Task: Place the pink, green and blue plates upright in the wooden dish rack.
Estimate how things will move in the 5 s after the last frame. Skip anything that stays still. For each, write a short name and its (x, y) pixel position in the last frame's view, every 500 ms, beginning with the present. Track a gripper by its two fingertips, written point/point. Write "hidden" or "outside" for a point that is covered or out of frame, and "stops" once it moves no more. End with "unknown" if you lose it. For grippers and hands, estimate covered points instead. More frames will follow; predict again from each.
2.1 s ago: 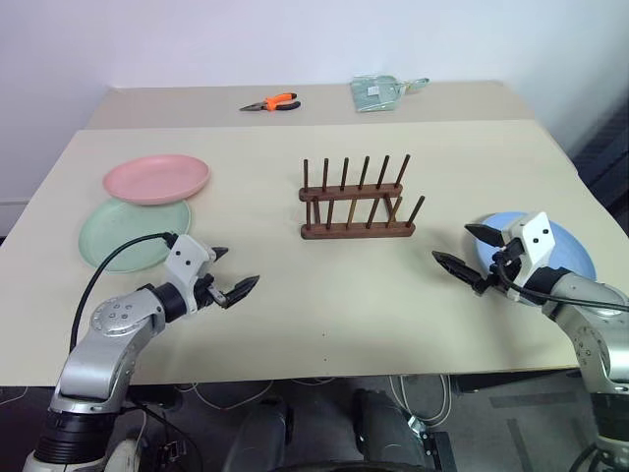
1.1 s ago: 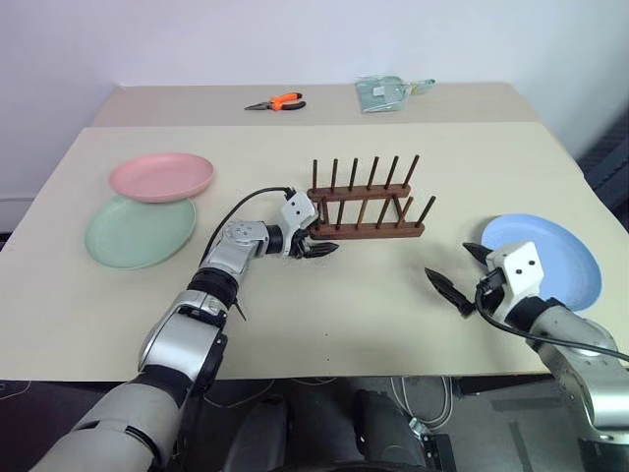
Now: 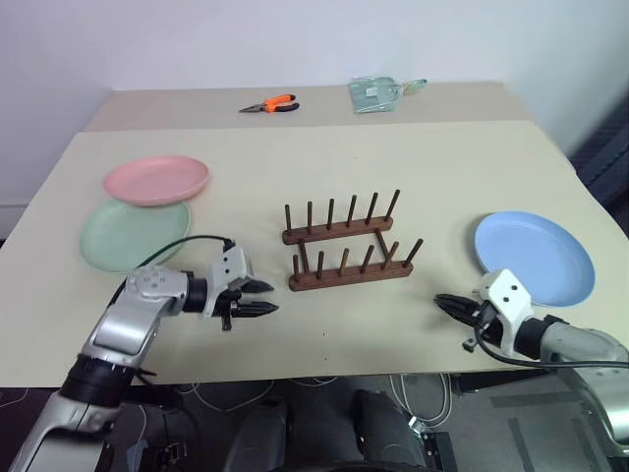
wooden dish rack: (349, 246) (356, 224) (349, 212) stops
pink plate: (156, 180) (167, 177) (158, 179) (160, 178) (160, 176) (245, 113) (368, 115) (380, 106) (409, 114) (408, 152) (404, 175)
left gripper: (274, 288)/(279, 308) (311, 259)/(317, 269) (241, 227)/(273, 244) (126, 179)/(136, 181) (141, 195)/(146, 190) (213, 145)/(221, 145) (310, 130)/(318, 129) (290, 141)/(304, 148) (275, 214)/(296, 236) (281, 217)/(299, 243) (133, 197)/(169, 201)
right gripper: (437, 295)/(433, 299) (399, 256)/(395, 260) (396, 248)/(371, 274) (382, 248)/(359, 276) (387, 246)/(362, 273) (386, 213)/(366, 232) (348, 189)/(348, 169) (377, 161)/(372, 154) (415, 131)/(405, 131) (418, 141)/(407, 141) (493, 59)/(441, 91)

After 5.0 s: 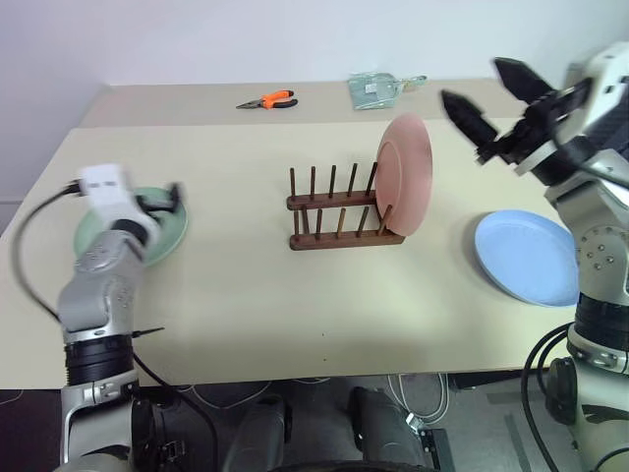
pink plate: (404, 175) (416, 177) (417, 177) (406, 175) (404, 175) (404, 175) (404, 175) (409, 176) (413, 177) (412, 177) (407, 176)
green plate: (131, 229) (143, 222) (203, 177) (320, 120) (316, 112) (350, 96) (356, 147) (362, 174) (367, 176) (364, 178) (359, 178)
blue plate: (534, 258) (544, 265) (544, 265) (536, 260) (534, 260) (534, 260) (534, 260) (538, 262) (543, 263) (552, 237) (487, 126)
left gripper: (133, 197)/(169, 201) (104, 247)/(110, 240) (150, 187)/(155, 185) (255, 112)/(261, 110) (187, 45)/(195, 39) (224, 219)/(254, 234) (265, 257)/(287, 280) (303, 255)/(324, 286) (332, 260)/(349, 295) (337, 261)/(353, 299) (298, 244)/(317, 276)
right gripper: (493, 59)/(441, 91) (324, 166)/(300, 224) (326, 181)/(304, 237) (316, 192)/(312, 174) (314, 183)/(311, 174) (354, 119)/(343, 119) (361, 147)/(350, 147) (440, 126)/(401, 145) (492, 190)/(472, 200) (507, 240)/(511, 232) (478, 123)/(475, 118)

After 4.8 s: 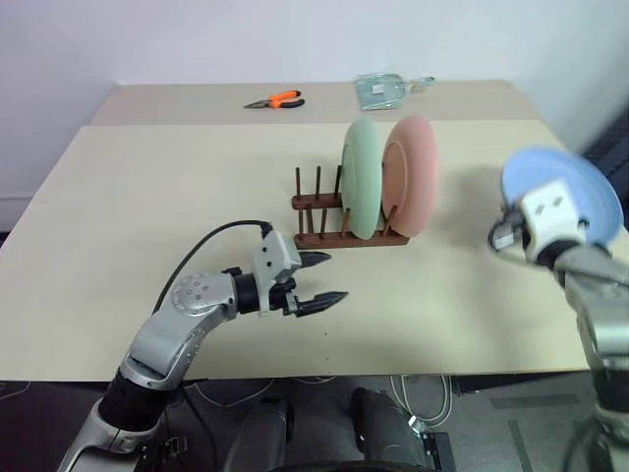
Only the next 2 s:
blue plate: (562, 200) (374, 15) (299, 139) (304, 167) (306, 180)
left gripper: (331, 256)/(348, 293) (248, 226)/(271, 251) (229, 230)/(255, 252) (235, 227)/(260, 250) (239, 226)/(263, 250)
right gripper: (519, 205)/(523, 197) (417, 0)/(404, 0) (302, 93)/(292, 92) (319, 81)/(292, 72) (336, 43)/(293, 47)

